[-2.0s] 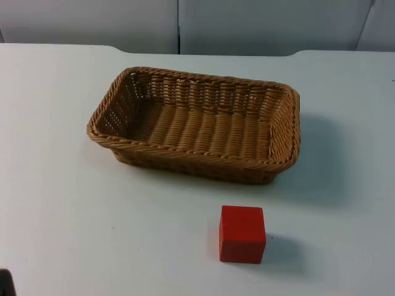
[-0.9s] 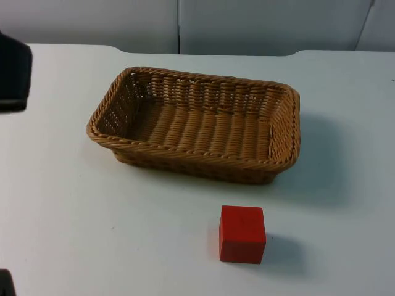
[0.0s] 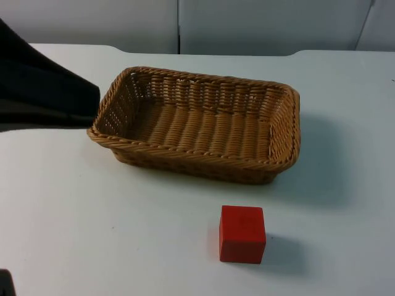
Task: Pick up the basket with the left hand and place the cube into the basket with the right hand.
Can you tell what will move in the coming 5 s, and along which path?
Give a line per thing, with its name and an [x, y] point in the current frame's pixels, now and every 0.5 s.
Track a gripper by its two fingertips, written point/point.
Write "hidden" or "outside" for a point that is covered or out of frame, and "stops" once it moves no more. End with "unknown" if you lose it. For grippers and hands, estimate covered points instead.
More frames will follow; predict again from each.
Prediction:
brown wicker basket: [197, 125] [197, 125] [197, 125] [197, 125] [197, 125] [197, 126] [194, 117] [190, 92] [196, 78] stops
robot's left gripper: [93, 112]/[96, 107] [56, 103]/[62, 100] [61, 117]/[92, 99] [77, 132]/[105, 116] [78, 142]/[106, 128] [97, 143]/[106, 138] [94, 136]/[101, 131] [90, 95]/[97, 88] stops

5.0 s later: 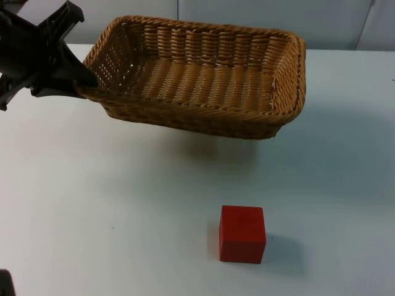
red cube: [242, 234] [242, 234] [242, 234] [242, 234] [242, 234] [242, 234] [242, 234] [243, 235] [250, 237] [242, 221] [216, 151]
robot's right gripper: outside outside outside outside [316, 176]/[371, 141] [243, 196]/[319, 186] [218, 168]/[293, 188] [224, 216]/[296, 228] [217, 233]/[282, 243] [231, 233]/[270, 238] [178, 142]/[218, 150]

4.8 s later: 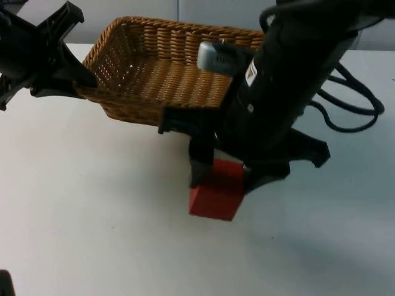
brown wicker basket: [195, 78] [194, 79] [194, 79] [191, 84] [188, 86] [189, 88] [192, 93] [202, 114] [215, 146] stops
red cube: [218, 189] [212, 75] [250, 46] [250, 75] [239, 100] [240, 102] [243, 108] [251, 129] [264, 161] stops
robot's left gripper: [90, 92]/[97, 85] [89, 92]/[96, 85] [89, 92]/[96, 85] [87, 93]/[94, 87] [87, 93]/[94, 86] [87, 93]/[94, 86] [87, 93]/[94, 86] [104, 121]/[111, 115] [111, 145]/[121, 137] [99, 97]/[125, 76] outside
robot's right gripper: [190, 180]/[230, 188] [189, 58]/[230, 65] [254, 32]/[292, 33] [224, 18]/[286, 14] outside outside stops

